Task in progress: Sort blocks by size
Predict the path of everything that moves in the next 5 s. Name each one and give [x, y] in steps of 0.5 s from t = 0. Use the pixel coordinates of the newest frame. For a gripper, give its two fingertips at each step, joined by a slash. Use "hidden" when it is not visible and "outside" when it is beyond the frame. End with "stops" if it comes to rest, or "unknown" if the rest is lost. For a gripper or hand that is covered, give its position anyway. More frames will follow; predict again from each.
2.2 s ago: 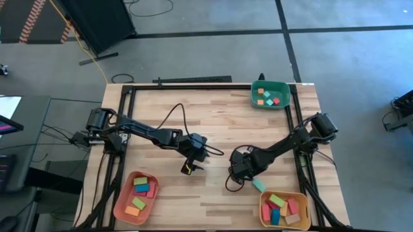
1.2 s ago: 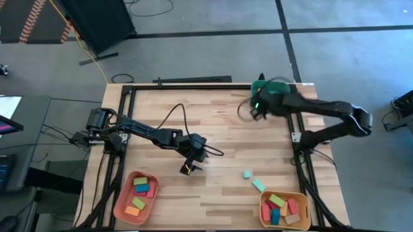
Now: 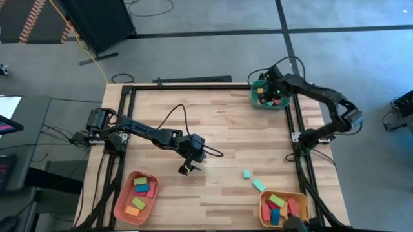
robot's left gripper: [206, 158]/[200, 169] [206, 158]/[201, 169] [205, 157]/[199, 169] [199, 147]/[195, 159] [194, 147]/[191, 159] stops
robot's right gripper: [266, 98]/[274, 95] [262, 105]/[270, 101] [252, 132]/[257, 124] [248, 168]/[250, 158] [247, 181]/[248, 171] [247, 180]/[247, 170] [245, 180]/[246, 169] [245, 179]/[245, 172] [246, 172]/[246, 165] [250, 148]/[252, 141] [264, 108]/[269, 103]

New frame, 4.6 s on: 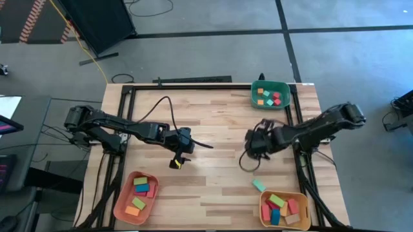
robot's left gripper: [194, 147]/[191, 160] [195, 148]/[189, 159] [195, 148]/[189, 159] [199, 147]/[196, 159] [201, 145]/[198, 158] [201, 145]/[198, 158] [204, 151]/[199, 163] [224, 164]/[218, 175] [240, 172]/[233, 183] [251, 176]/[244, 187] [254, 176]/[247, 187]
robot's right gripper: [252, 139]/[255, 133] [267, 103]/[272, 98] [270, 95]/[276, 92] [266, 99]/[271, 95] [266, 100]/[272, 97] [265, 100]/[273, 95] [264, 109]/[273, 103] [264, 149]/[270, 141] [258, 170]/[261, 158] [248, 175]/[253, 162] [262, 171]/[268, 157]

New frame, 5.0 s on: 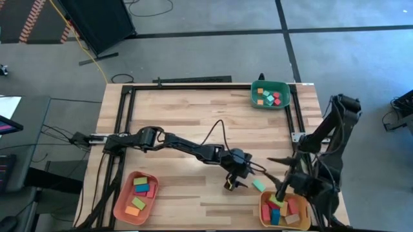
teal rectangular block: [259, 185] [259, 185] [259, 185] [259, 185] [257, 185] [256, 185] [244, 180] [233, 175] [224, 171] stops
robot's left gripper: [254, 176]/[247, 187] [255, 175]/[249, 186] [258, 176]/[252, 188] [257, 178]/[252, 188] [255, 183]/[252, 189] [252, 180]/[249, 184] [237, 174]/[234, 178] [220, 166]/[217, 171] [216, 165]/[212, 171] [219, 165]/[215, 173] [220, 166]/[216, 174]
robot's right gripper: [262, 171]/[268, 157] [258, 164]/[265, 151] [255, 160]/[262, 147] stops

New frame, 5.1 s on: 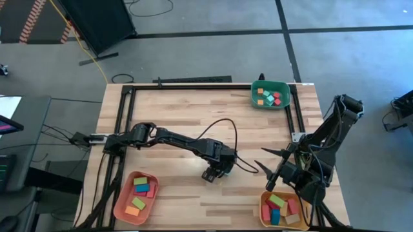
teal rectangular block: [223, 171] hidden hidden hidden hidden hidden [141, 189] [141, 191] [140, 195] [139, 197] [138, 198]
robot's left gripper: [221, 166]/[216, 174] [226, 167]/[221, 176] [223, 169]/[221, 174] [207, 162]/[205, 167] [180, 160]/[177, 165] [152, 168]/[151, 174] [141, 186]/[140, 192] [141, 191]/[140, 196] [140, 191]/[139, 198] [141, 193]/[139, 202] [146, 191]/[143, 200]
robot's right gripper: [255, 161]/[262, 148] [255, 161]/[262, 148] [255, 161]/[262, 148] [255, 161]/[262, 147] [255, 161]/[262, 147] [253, 158]/[261, 145] [251, 152]/[260, 140] [248, 144]/[258, 133] [245, 142]/[254, 131] stops

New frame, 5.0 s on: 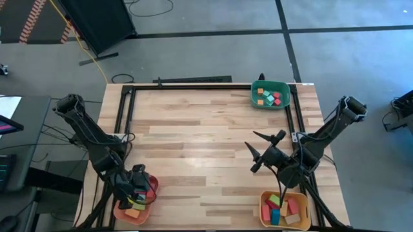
robot's left gripper: [146, 191]/[143, 200] [154, 182]/[151, 191] [161, 172]/[159, 181] [167, 162]/[165, 170] [173, 153]/[172, 162] [178, 147]/[177, 156] [184, 139]/[182, 148] [187, 133]/[186, 142] [188, 131]/[186, 139] [185, 127]/[184, 135] [176, 123]/[176, 130]
robot's right gripper: [245, 142]/[254, 131] [244, 143]/[252, 132] [241, 144]/[248, 132] [241, 145]/[248, 133] [242, 145]/[249, 133] [244, 142]/[251, 131] [253, 136]/[259, 125] [260, 133]/[265, 122] [267, 129]/[272, 118] [264, 127]/[269, 117] [264, 125]/[269, 115]

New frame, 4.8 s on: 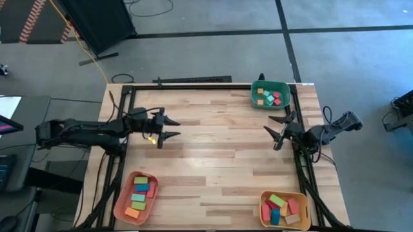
robot's left gripper: [181, 125]/[181, 133] [169, 122]/[169, 129] [163, 122]/[164, 129] [160, 121]/[162, 127] [160, 121]/[162, 128] [159, 118]/[161, 125] stops

